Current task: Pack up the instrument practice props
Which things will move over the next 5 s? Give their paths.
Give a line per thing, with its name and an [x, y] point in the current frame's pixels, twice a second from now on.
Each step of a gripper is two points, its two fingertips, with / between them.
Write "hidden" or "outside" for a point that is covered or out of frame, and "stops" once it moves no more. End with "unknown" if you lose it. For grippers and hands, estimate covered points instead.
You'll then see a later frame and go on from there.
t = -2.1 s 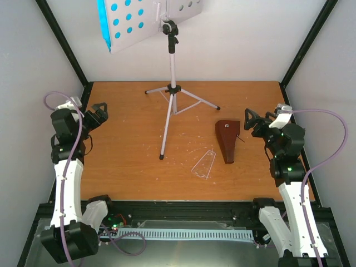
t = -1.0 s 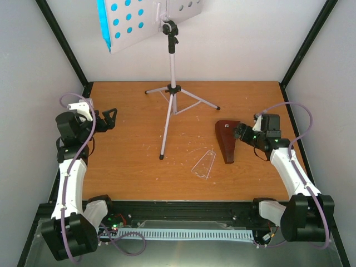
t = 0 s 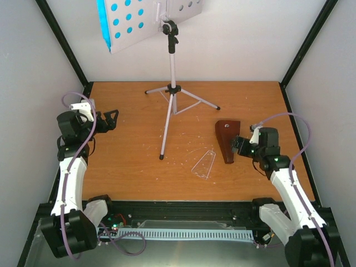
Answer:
brown wooden metronome: [228, 140] [228, 140] [228, 139] [228, 139] [228, 139] [223, 135] [223, 131] [223, 131] [223, 131] [215, 136] [205, 144]
clear plastic metronome cover: [204, 165] [204, 165] [204, 165] [204, 165] [204, 165] [204, 165] [204, 165] [204, 165] [204, 165] [201, 171] [197, 178]
robot's right gripper: [230, 141]/[246, 145] [220, 156]/[236, 159] [221, 156]/[234, 158] [218, 156]/[232, 156] [221, 157]/[230, 157] [224, 135]/[234, 136] [220, 127]/[234, 127] [251, 99]/[267, 106] [243, 117]/[251, 124] [233, 120]/[239, 126] [214, 137]/[220, 141]

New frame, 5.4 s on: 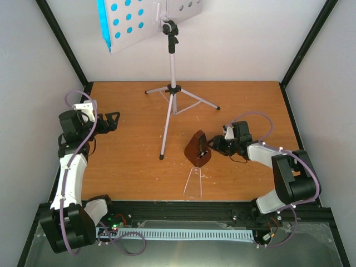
brown wooden metronome: [197, 149] [189, 153] [189, 153] [183, 154] [179, 152] stops
robot's left gripper: [102, 115]/[119, 113] [120, 115]/[135, 116] [157, 134]/[166, 138] [176, 143]/[183, 145] [175, 134]/[185, 137] [167, 115]/[182, 124] [125, 110]/[141, 113] [118, 113]/[136, 115] stops
robot's right gripper: [206, 144]/[213, 148] [200, 152]/[208, 154] [202, 147]/[214, 148] [195, 153]/[202, 153] [187, 156]/[195, 155] [188, 152]/[201, 146] [179, 141]/[191, 127] [170, 147]/[182, 129] [171, 148]/[181, 133] [174, 146]/[181, 136] [174, 145]/[182, 136]

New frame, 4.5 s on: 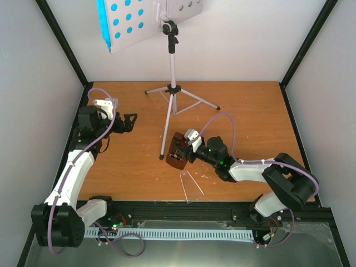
robot's left gripper: [118, 113]/[136, 115] [119, 114]/[136, 116] [119, 114]/[137, 116] [120, 114]/[137, 116] [120, 114]/[137, 116] [120, 114]/[137, 117] [121, 115]/[138, 117] [136, 117]/[151, 124] [167, 134]/[176, 146] [170, 134]/[178, 146] [174, 130]/[180, 140]
robot's right gripper: [174, 146]/[181, 136] [174, 145]/[182, 136] [173, 145]/[182, 135] [174, 143]/[182, 134] [174, 142]/[183, 134] [174, 140]/[183, 132] [174, 139]/[185, 131] [180, 136]/[195, 121] [205, 143]/[223, 132] stops

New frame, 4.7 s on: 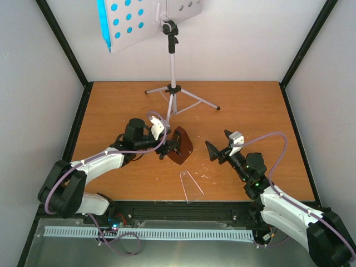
brown wooden metronome: [180, 146] [180, 146] [181, 146] [181, 146] [181, 146] [181, 146] [183, 147] [186, 148] [189, 150] stops
robot's left gripper: [171, 132]/[179, 143] [175, 131]/[181, 139] [176, 132]/[180, 138] [176, 132]/[182, 141] [172, 136]/[180, 145] [171, 140]/[180, 148] [173, 142]/[182, 150] [180, 149]/[188, 158] [162, 150]/[174, 154] [157, 152]/[171, 153] [153, 148]/[168, 150]
robot's right gripper: [207, 141]/[225, 131] [206, 141]/[225, 131] [206, 141]/[225, 131] [207, 141]/[225, 132] [207, 146]/[219, 145] [199, 151]/[209, 153] [202, 152]/[210, 153] [207, 152]/[216, 154] [192, 177]/[202, 173] [192, 180]/[201, 176] [191, 180]/[195, 178]

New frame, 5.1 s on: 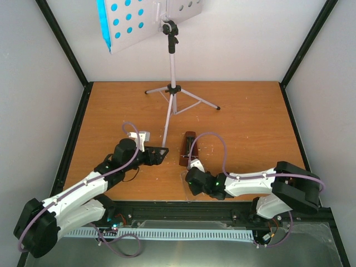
clear plastic metronome cover: [192, 187] [196, 161] [200, 139] [202, 129] [200, 130] [200, 130] [199, 129] [198, 129] [199, 128] [197, 131] [196, 140]
robot's left gripper: [154, 148]/[168, 150] [144, 142]/[161, 144] [156, 122]/[172, 127] [176, 132]/[191, 139] [183, 134]/[196, 140] [188, 135]/[195, 139] [190, 137]/[193, 138] [190, 137]/[192, 137] [190, 137]/[191, 137] [189, 137]/[191, 137] [190, 143]/[190, 144]
robot's right gripper: [191, 180]/[195, 178] [188, 173]/[188, 173] [212, 130]/[213, 130] [213, 122]/[213, 122] [211, 123]/[212, 123] [210, 123]/[210, 122] [208, 123]/[209, 123] [208, 122]/[208, 122] [197, 126]/[211, 124] [203, 120]/[223, 117] [205, 126]/[207, 114]

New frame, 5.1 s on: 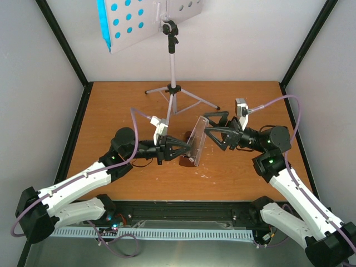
brown wooden metronome: [189, 150] [189, 150] [189, 150] [189, 150] [189, 150] [193, 149] [198, 149] stops
clear plastic metronome cover: [196, 141] [197, 145] [198, 150] [200, 152] [205, 155] [208, 157] [213, 155] [208, 151] [206, 150] stops
robot's left gripper: [190, 146]/[190, 147] [191, 149]/[191, 150] [192, 149]/[191, 152] [181, 149]/[188, 157] [179, 159]/[191, 163] [182, 158]/[195, 162] [180, 148]/[191, 154] [146, 114]/[158, 118] [132, 115]/[150, 120] [130, 115]/[148, 120] [129, 114]/[148, 120]
robot's right gripper: [205, 129]/[204, 115] [202, 138]/[197, 127] [200, 141]/[196, 132] [195, 143]/[198, 136] [201, 147]/[208, 142] [205, 148]/[212, 144] [211, 147]/[220, 143] [203, 147]/[213, 142] [200, 143]/[211, 137] stops

